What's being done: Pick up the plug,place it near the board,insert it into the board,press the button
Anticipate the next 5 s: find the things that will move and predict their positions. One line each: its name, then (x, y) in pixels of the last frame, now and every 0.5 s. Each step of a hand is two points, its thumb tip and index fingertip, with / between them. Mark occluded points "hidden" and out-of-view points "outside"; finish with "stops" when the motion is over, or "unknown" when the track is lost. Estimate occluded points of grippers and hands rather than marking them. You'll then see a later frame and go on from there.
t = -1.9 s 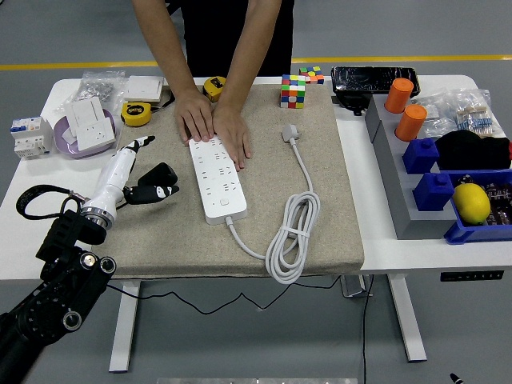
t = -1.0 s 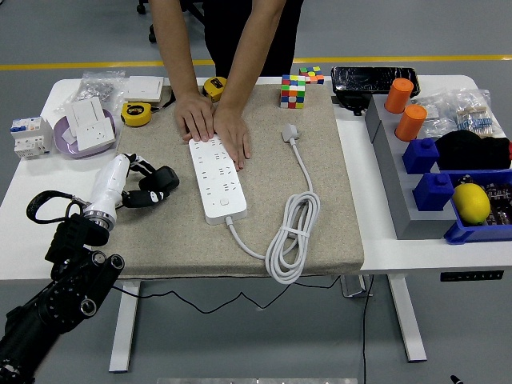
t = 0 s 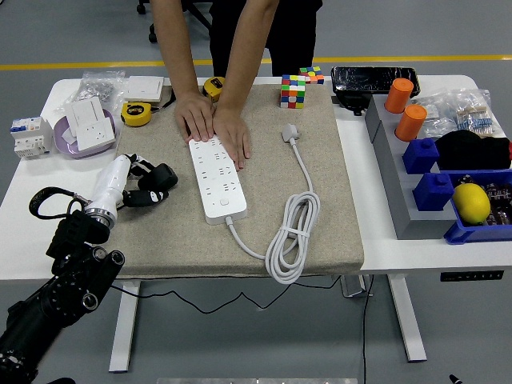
black power adapter plug: (158, 179) (158, 179) (161, 173) (176, 159) (198, 168) (189, 172) stops
left robot hand: (166, 194)/(154, 169) (166, 194)/(154, 168) (170, 188)/(156, 163) (181, 176)/(172, 146) (201, 184)/(197, 150) (193, 190)/(189, 156) stops

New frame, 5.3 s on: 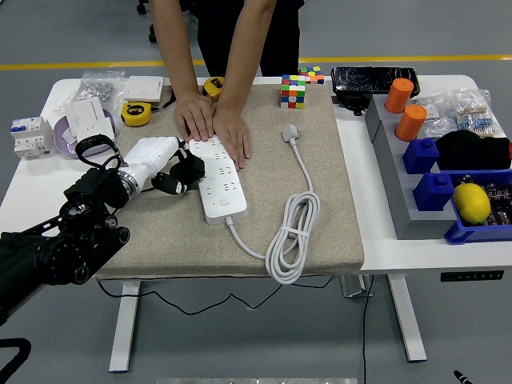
left robot hand: (189, 187)/(190, 154) (190, 186)/(190, 154) (190, 188)/(190, 155) (192, 193)/(192, 156) (195, 186)/(192, 149) (176, 160)/(170, 139) (166, 153)/(160, 144) (193, 172)/(182, 160) (214, 174)/(198, 158) (226, 180)/(208, 157) (229, 186)/(208, 157)

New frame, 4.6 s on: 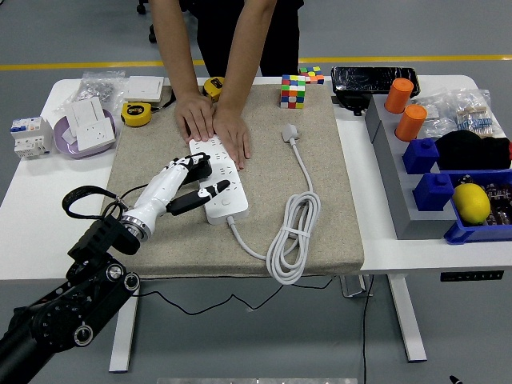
left robot hand: (229, 182)/(209, 157) (230, 187)/(208, 158) (217, 183)/(191, 153) (217, 194)/(186, 162) (224, 197)/(193, 163) (231, 196)/(200, 162) (232, 197)/(201, 162) (233, 197)/(207, 162) (238, 198)/(212, 163) (242, 197)/(217, 163) (264, 190)/(239, 148)

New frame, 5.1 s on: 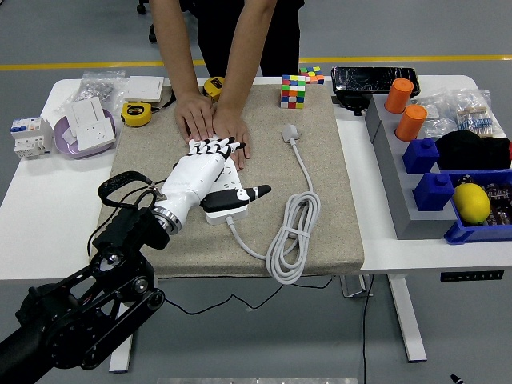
left robot hand: (270, 188)/(244, 145) (264, 220)/(251, 177) (236, 224)/(245, 190) (225, 226)/(235, 194) (219, 229)/(229, 198) (216, 232)/(226, 201) (214, 233)/(225, 202) (226, 200)/(237, 170) (221, 176)/(195, 126) (212, 188)/(181, 130) (217, 208)/(213, 165)

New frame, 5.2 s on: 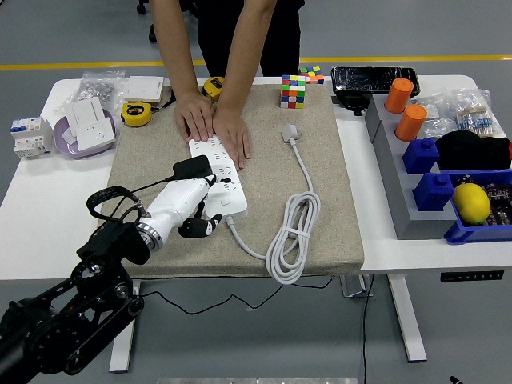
left robot hand: (220, 216)/(230, 181) (221, 234)/(230, 199) (217, 234)/(226, 199) (218, 238)/(228, 202) (219, 239)/(230, 202) (219, 240)/(230, 202) (217, 236)/(228, 201) (231, 194)/(239, 157) (219, 127)/(210, 101) (190, 120)/(173, 109) (207, 168)/(189, 139)

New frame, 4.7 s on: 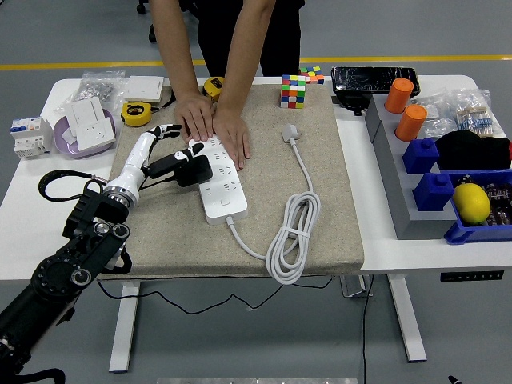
black power adapter plug: (193, 170) (193, 170) (192, 169) (192, 169) (173, 161) (164, 168) (162, 178) stops
left robot hand: (202, 146)/(181, 127) (210, 182)/(195, 146) (204, 183)/(192, 152) (199, 183)/(190, 155) (183, 176)/(170, 148) (174, 182)/(162, 154) (173, 182)/(158, 157) (161, 134)/(145, 121) (74, 110)/(82, 102) (28, 137)/(46, 135) (38, 146)/(45, 148)
human hand on the left: (212, 124)/(210, 138) (212, 124)/(210, 138) (212, 124)/(210, 138) (212, 124)/(210, 138) (212, 124)/(210, 138) (212, 124)/(210, 138) (212, 123)/(210, 137) (198, 32)/(193, 41) outside outside outside
human hand on the right: (188, 140)/(238, 170) (188, 140)/(238, 170) (188, 140)/(238, 170) (188, 140)/(238, 170) (188, 140)/(238, 170) (188, 140)/(238, 170) (188, 140)/(238, 170) (189, 138)/(238, 170) (215, 38)/(227, 55) outside outside

